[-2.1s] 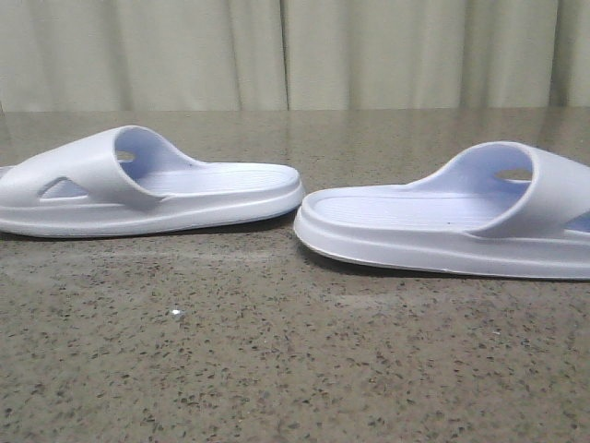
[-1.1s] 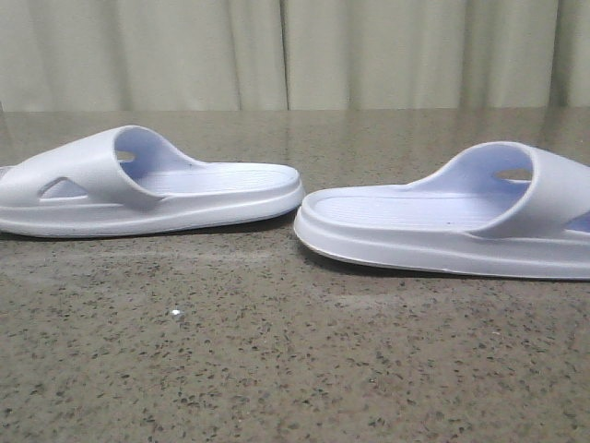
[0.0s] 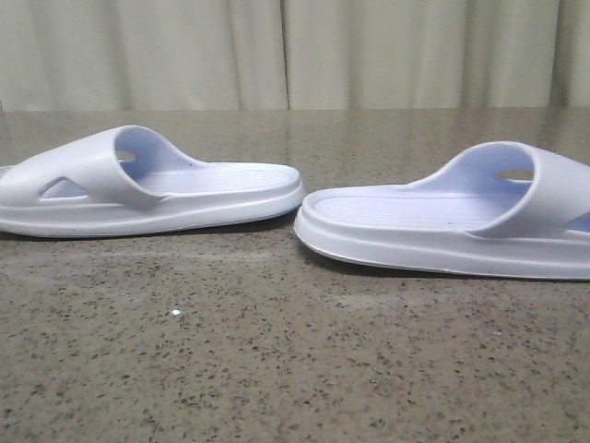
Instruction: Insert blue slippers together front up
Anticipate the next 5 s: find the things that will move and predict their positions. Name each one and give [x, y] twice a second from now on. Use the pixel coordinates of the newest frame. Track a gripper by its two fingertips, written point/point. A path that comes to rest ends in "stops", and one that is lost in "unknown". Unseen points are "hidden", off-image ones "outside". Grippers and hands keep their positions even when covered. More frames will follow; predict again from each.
pale blue slipper: [144, 189] [144, 189] [144, 189] [144, 189] [144, 189] [144, 189] [144, 189] [144, 189] [148, 187] [151, 181] [148, 170]
left gripper: outside outside outside outside outside outside outside [6, 153]/[0, 212] [32, 160]/[0, 210] [20, 181]/[0, 210] [12, 149]/[0, 176]

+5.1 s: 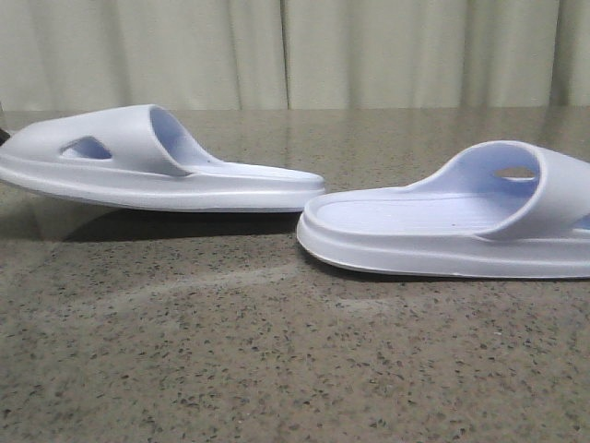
pale blue slipper: [147, 168] [149, 110] [149, 64] stops
pale blue slipper: [462, 221] [463, 221] [464, 221] [464, 221] [464, 221] [464, 221] [463, 221] [459, 221] [444, 220] [431, 217] [428, 215]

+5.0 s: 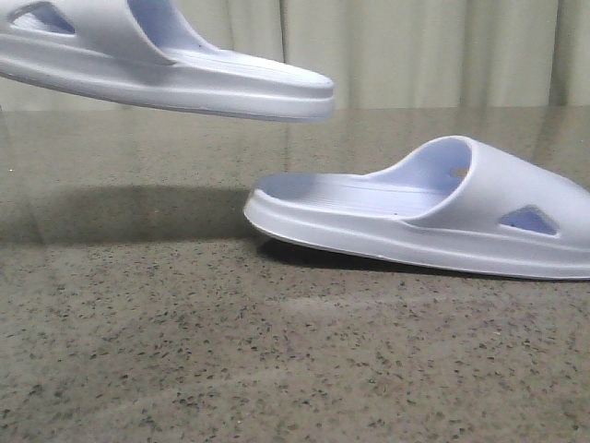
pale blue slipper: [148, 65] [149, 62] [150, 63] [154, 58] [177, 35] [198, 17] hidden hidden hidden [287, 15] [282, 19]
pale blue slipper: [428, 215] [452, 173] [473, 74] hidden hidden hidden hidden hidden hidden hidden hidden

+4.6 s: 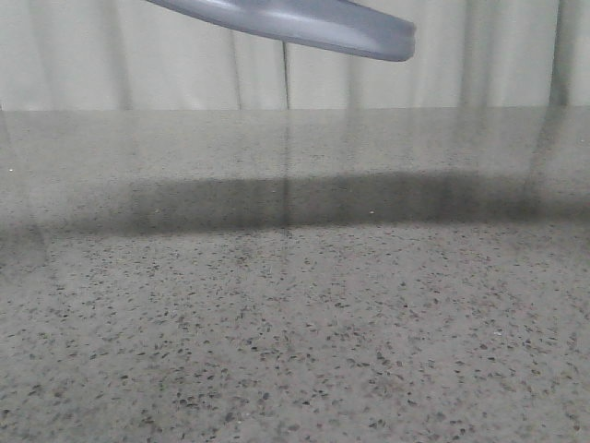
pale blue slipper: [286, 16] [281, 20] [294, 26] [327, 26] [345, 25] [309, 37] [303, 31] [300, 23] [304, 17] [313, 17] [355, 14]
pale blue slipper: hidden hidden hidden hidden [515, 10] [456, 27] [437, 22] [420, 16] [430, 10] [444, 7] hidden
right gripper: outside outside outside outside outside [527, 35]/[533, 65] [497, 26]/[503, 57] [472, 12]/[476, 40] [466, 2]/[468, 21] [477, 0]/[460, 43] [520, 0]/[500, 41]

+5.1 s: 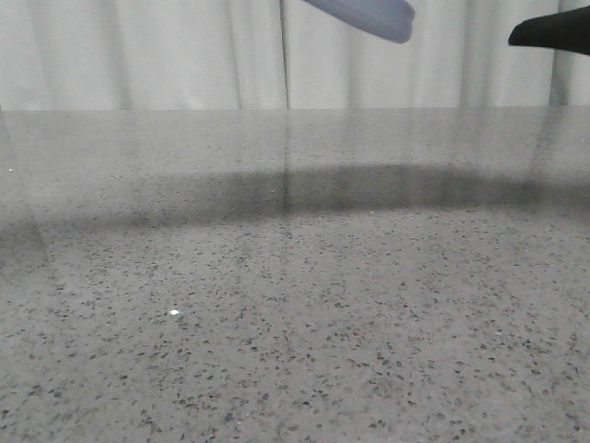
pale blue slipper: [364, 13] [322, 35] [284, 66] [264, 128] [247, 179] [246, 190] [247, 197] stops
pale blue slipper: hidden hidden [437, 40] [410, 102] [387, 152] [377, 150] stops
left gripper: outside outside outside outside [119, 128]/[95, 153] [119, 121]/[79, 167] outside outside outside outside outside

